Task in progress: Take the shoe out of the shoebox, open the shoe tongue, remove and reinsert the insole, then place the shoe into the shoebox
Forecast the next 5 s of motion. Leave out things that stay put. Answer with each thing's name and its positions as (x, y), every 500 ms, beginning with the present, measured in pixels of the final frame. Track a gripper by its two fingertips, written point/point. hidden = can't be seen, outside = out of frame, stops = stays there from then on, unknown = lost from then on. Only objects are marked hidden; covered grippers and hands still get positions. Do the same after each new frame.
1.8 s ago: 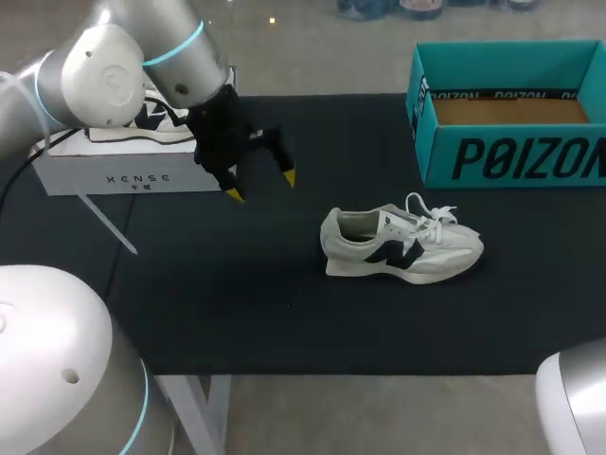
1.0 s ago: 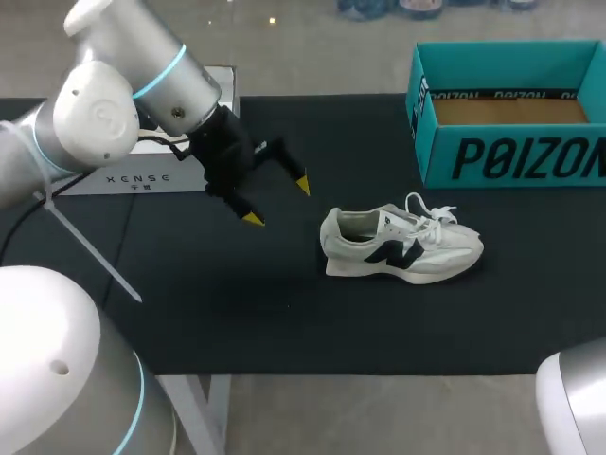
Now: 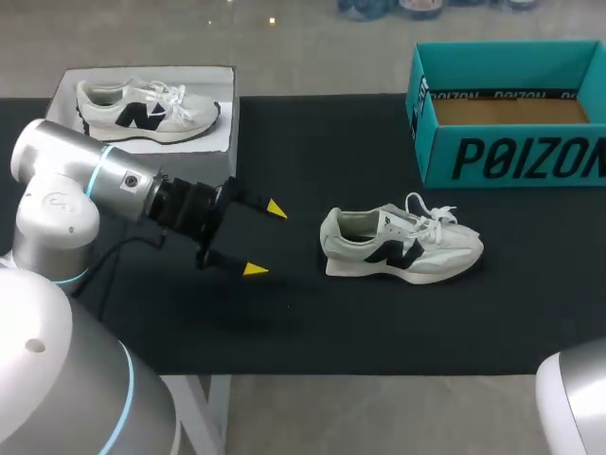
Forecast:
robot's left gripper: (284, 223)/(267, 271) (288, 219)/(271, 267) (284, 222)/(276, 266) (301, 235)/(297, 277) (310, 222)/(307, 259) (319, 228)/(315, 262) (328, 230)/(323, 264) (330, 229)/(325, 263) (338, 232)/(333, 267) (341, 239)/(337, 268) (342, 239)/(337, 268)

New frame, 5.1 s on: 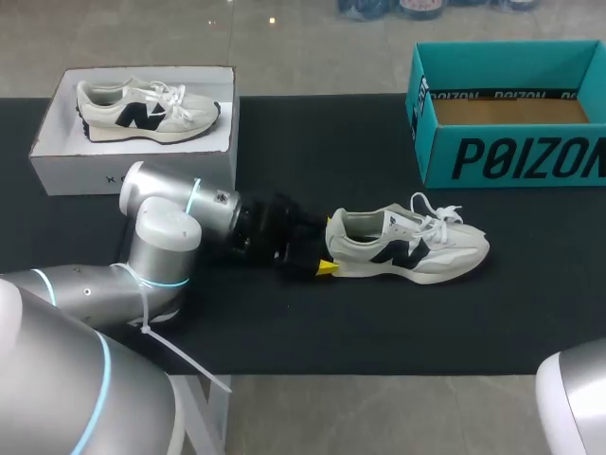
robot's right gripper: outside (564, 237)/(603, 204) (466, 233)/(517, 213) (423, 214)/(468, 187) (417, 209)/(464, 185) (386, 227)/(434, 208) (380, 225)/(429, 211) (378, 226)/(425, 214) (373, 236)/(419, 223) (384, 237)/(428, 223) (389, 233)/(434, 220)

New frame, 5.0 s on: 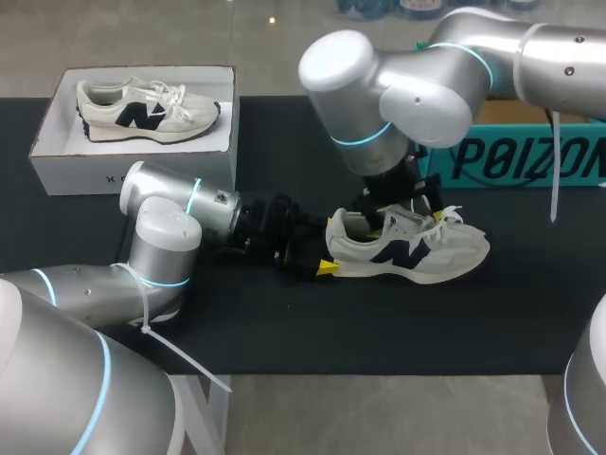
robot's right gripper: (389, 233)/(434, 220) (406, 229)/(427, 224) (426, 221)/(427, 220) (436, 221)/(444, 221) (411, 218)/(455, 212) (424, 218)/(447, 215) (447, 218)/(448, 218) (419, 214)/(450, 207) (387, 232)/(425, 203) (396, 241)/(413, 200) (394, 239)/(400, 197)

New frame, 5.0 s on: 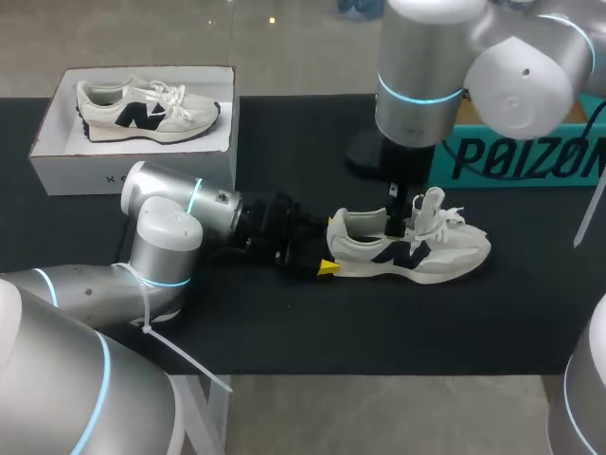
robot's right gripper: (394, 239)/(400, 197) (394, 238)/(395, 198) (391, 219)/(393, 211) (388, 221)/(388, 221) (387, 221)/(387, 221) (388, 226)/(388, 226) (396, 223)/(396, 223) (396, 222)/(396, 222) (390, 234)/(390, 229) (391, 241)/(393, 225) (384, 253)/(386, 238)

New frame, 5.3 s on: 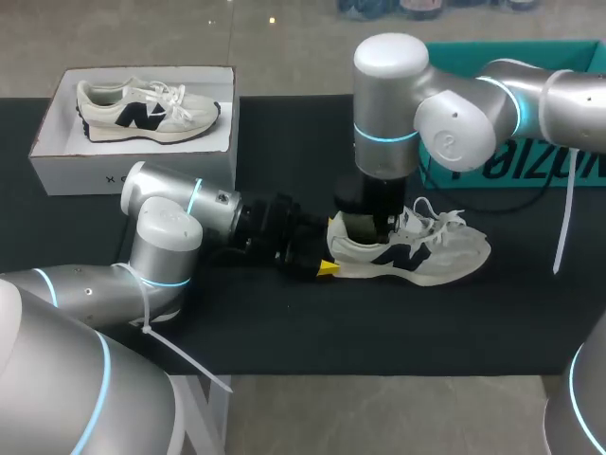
robot's right gripper: (384, 254)/(384, 248) (388, 250)/(388, 249) (389, 237)/(389, 236) (392, 228)/(392, 228) (388, 243)/(389, 230) (382, 246)/(384, 230) (381, 262)/(382, 248) (382, 260)/(382, 258) (385, 262)/(385, 260) (388, 254)/(388, 252) (393, 245)/(394, 243)

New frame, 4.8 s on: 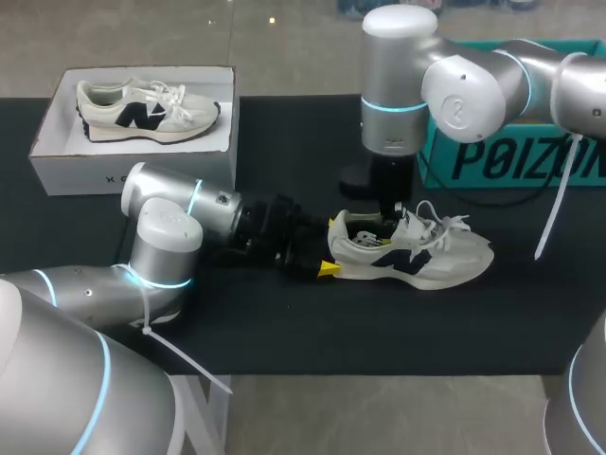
black insole with white logo: (410, 250) (411, 246) (410, 235) (398, 232) (383, 221) (385, 227) (385, 227) (385, 227) (385, 227) (385, 227) (381, 221)
robot's right gripper: (389, 249)/(390, 247) (396, 240)/(397, 238) (394, 223)/(395, 220) (377, 219)/(378, 217) (360, 205)/(360, 203) (359, 204)/(362, 189) (371, 204)/(375, 184) (372, 205)/(374, 191) (366, 211)/(367, 202) (367, 206)/(367, 206) (364, 190)/(364, 190)

